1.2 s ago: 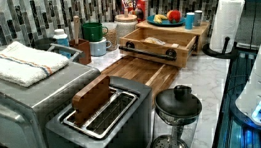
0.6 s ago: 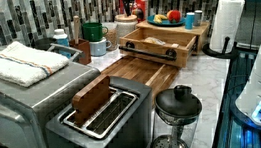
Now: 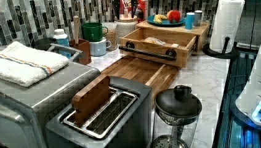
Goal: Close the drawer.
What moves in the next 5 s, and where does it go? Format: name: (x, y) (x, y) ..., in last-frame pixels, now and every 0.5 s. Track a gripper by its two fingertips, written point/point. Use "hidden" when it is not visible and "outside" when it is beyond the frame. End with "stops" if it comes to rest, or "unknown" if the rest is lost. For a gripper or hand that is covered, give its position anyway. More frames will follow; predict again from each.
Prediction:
wooden drawer with black handle: (157, 47) (157, 47) (157, 47) (157, 47) (157, 47) (157, 47) (157, 47) (158, 46) (159, 45) (163, 42) (167, 40)
black robot gripper: (118, 19)/(133, 18) (124, 31)/(135, 28) (128, 43)/(132, 41) (130, 53)/(132, 52) (133, 59)/(135, 58) (137, 63)/(139, 62) (141, 65)/(142, 64) (143, 62)/(145, 61) (146, 59)/(147, 58) (148, 56)/(149, 55) (153, 49)/(155, 48)

